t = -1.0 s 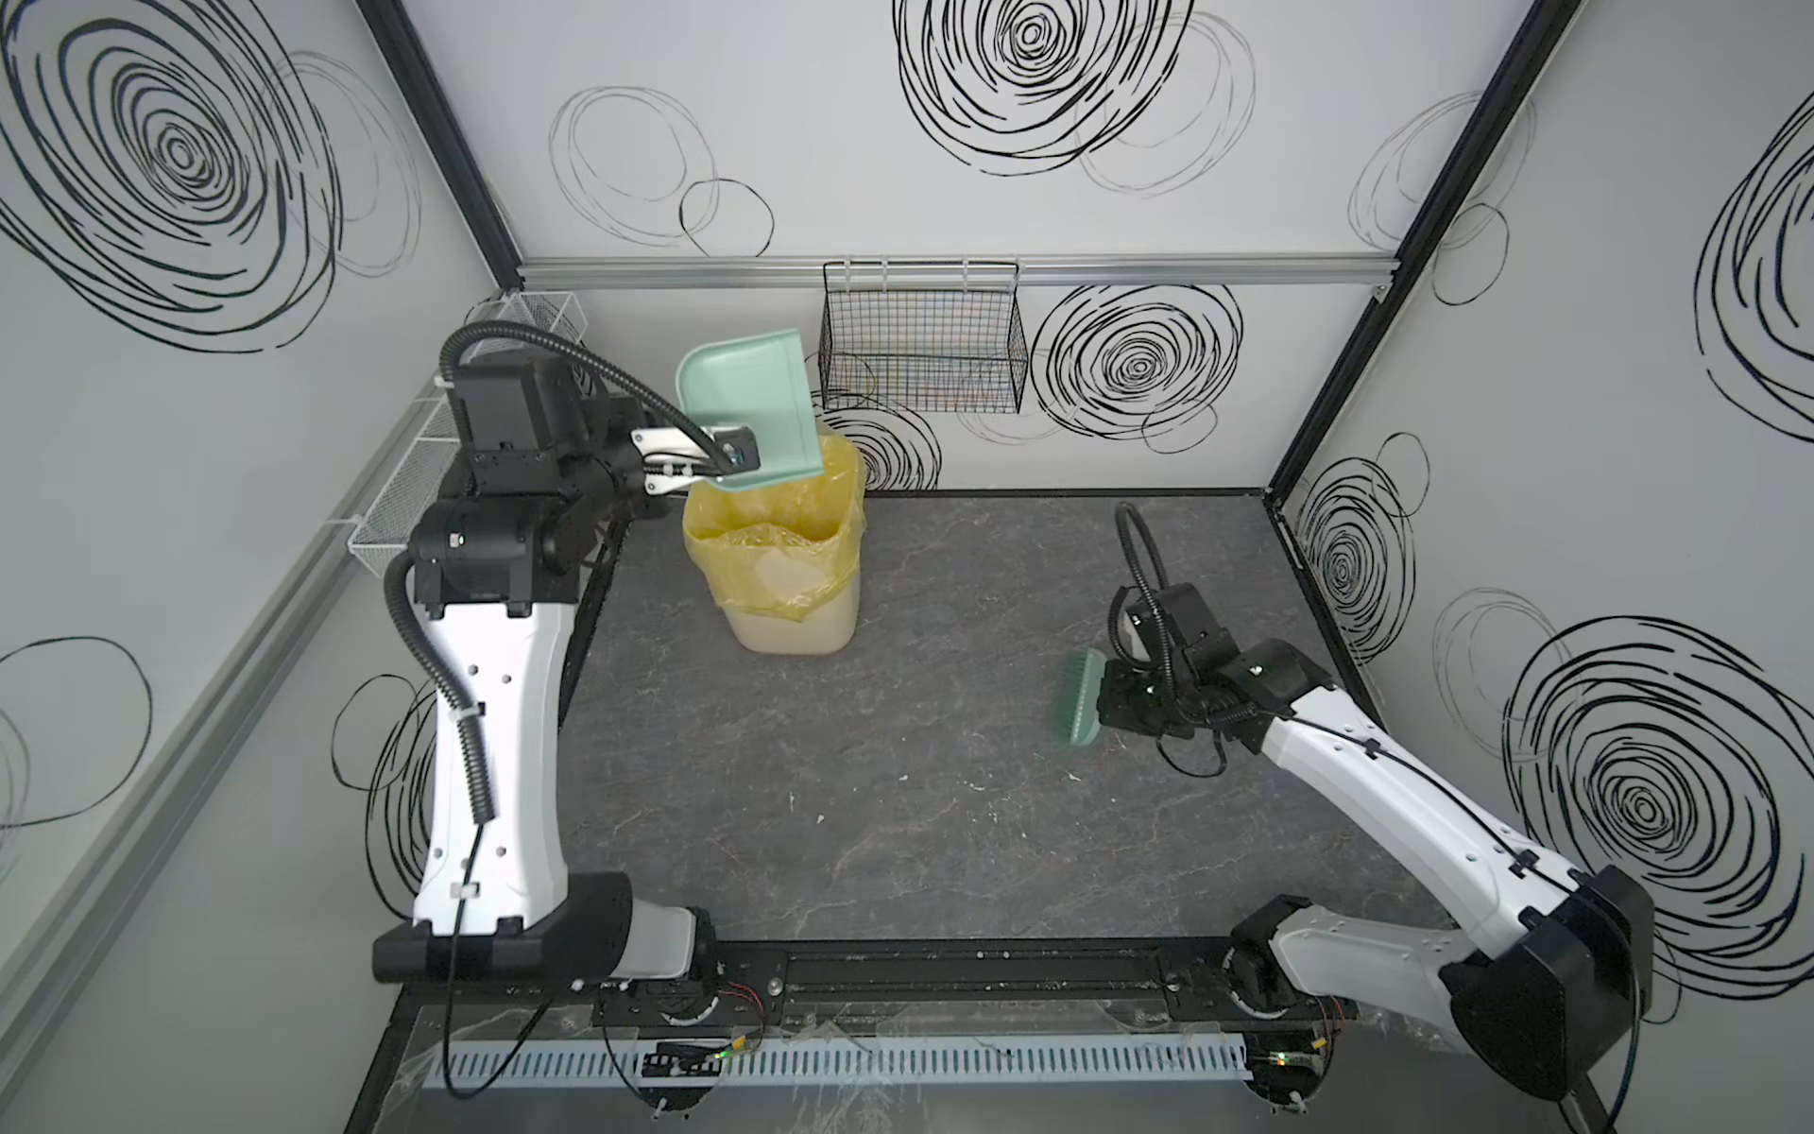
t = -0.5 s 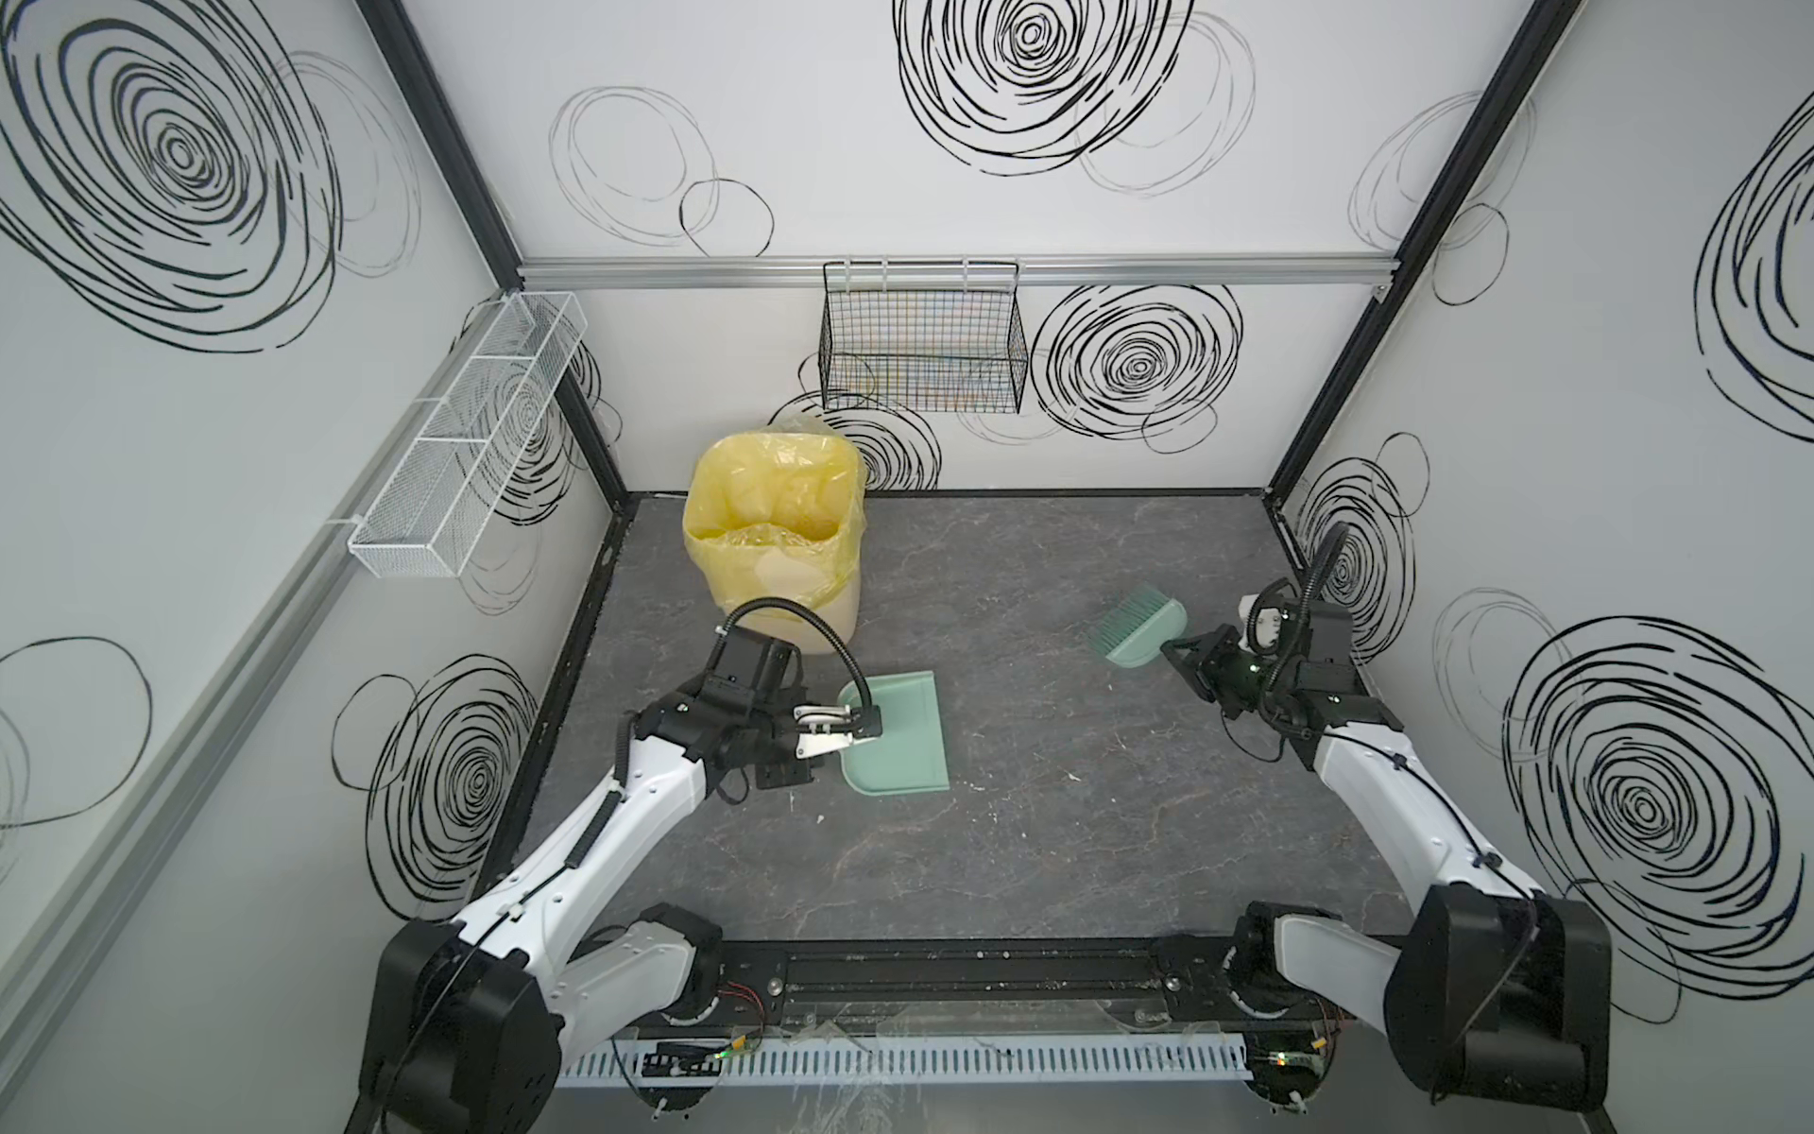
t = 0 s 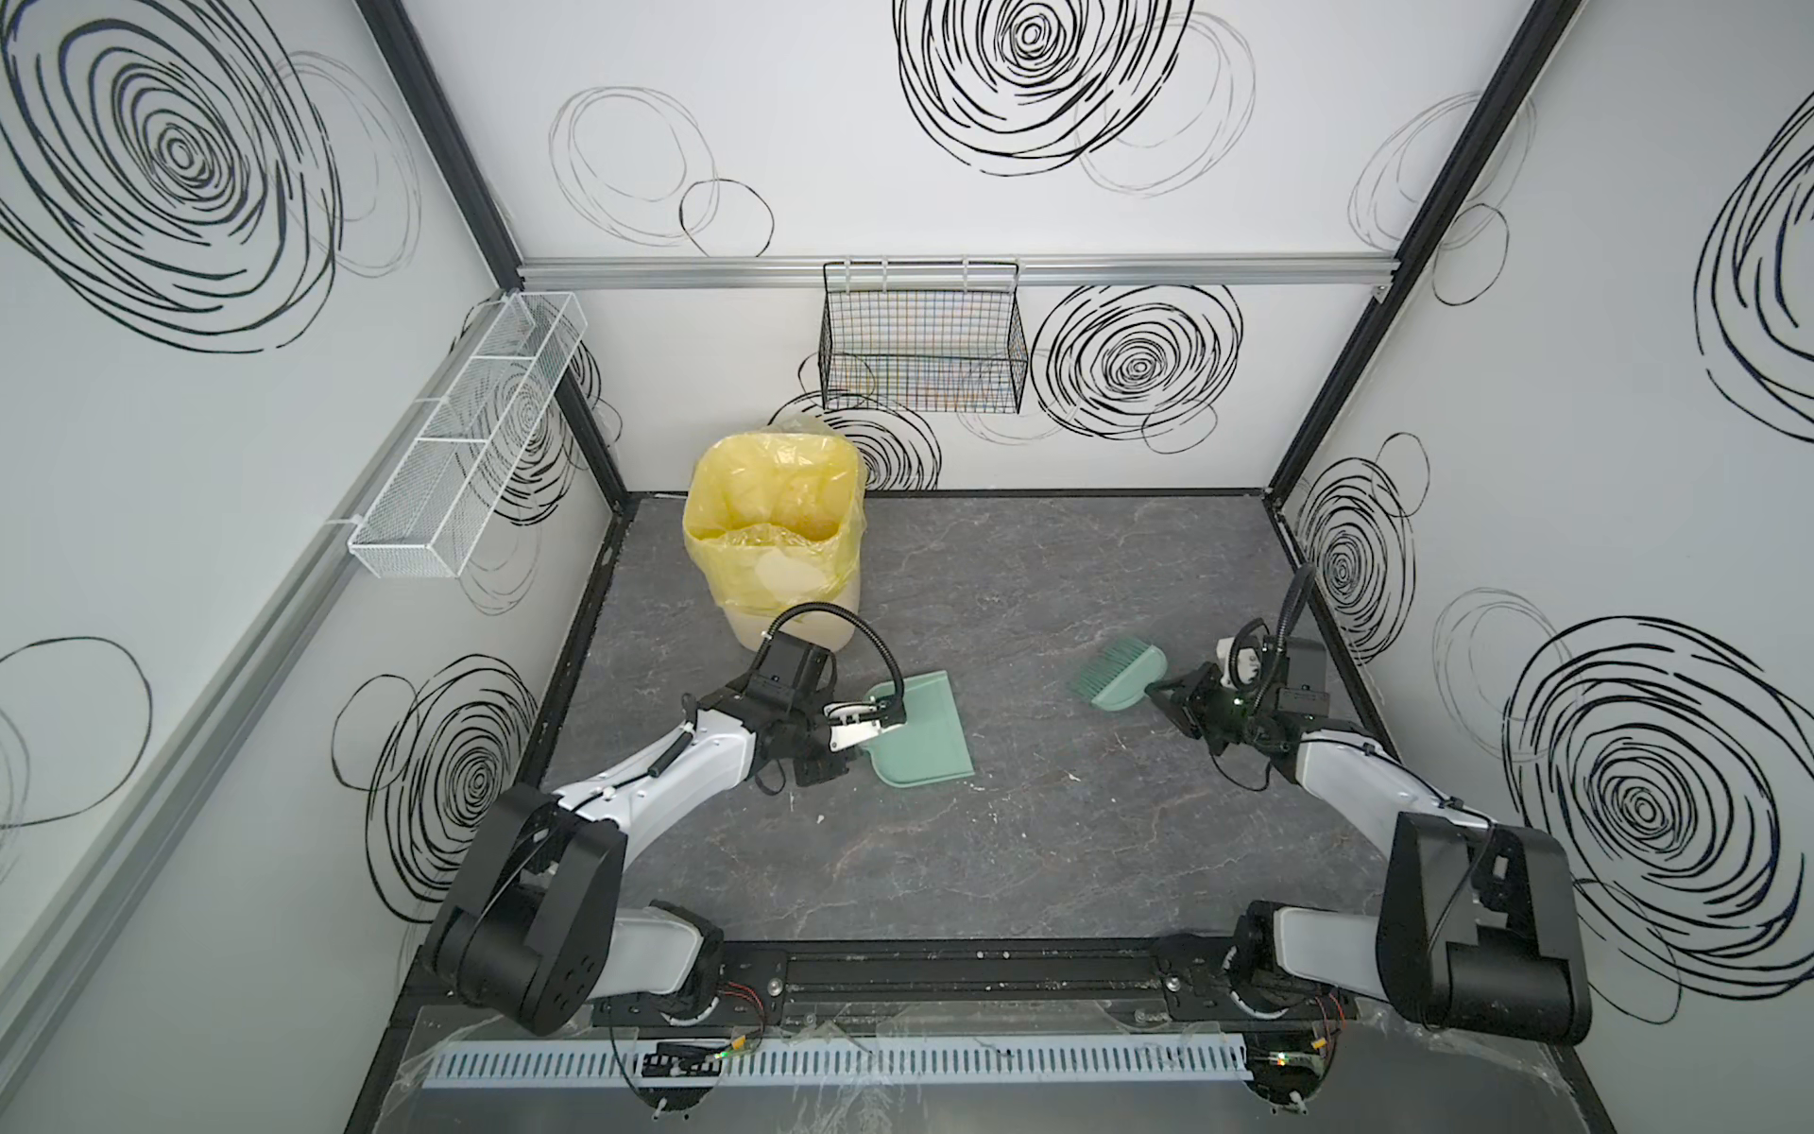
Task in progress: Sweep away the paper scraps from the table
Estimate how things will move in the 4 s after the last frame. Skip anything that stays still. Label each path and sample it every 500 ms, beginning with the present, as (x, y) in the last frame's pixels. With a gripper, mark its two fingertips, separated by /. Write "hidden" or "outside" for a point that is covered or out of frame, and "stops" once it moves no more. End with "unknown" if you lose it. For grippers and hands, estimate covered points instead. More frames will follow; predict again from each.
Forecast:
mint green hand brush: (1128, 678) (1134, 700) (1141, 716) stops
left gripper: (901, 709)/(876, 746) (911, 707)/(876, 759) (887, 684)/(859, 755) (825, 638)/(822, 731) (714, 627)/(777, 669) (714, 638)/(777, 663) (720, 634)/(779, 653) stops
right gripper: (1154, 683)/(1148, 695) (1163, 715)/(1155, 726) (1169, 727)/(1156, 745) (1171, 717)/(1148, 748) (1182, 629)/(1154, 661) (1202, 629)/(1179, 669) (1210, 646)/(1270, 647) (1209, 647)/(1304, 633) (1205, 641)/(1301, 627)

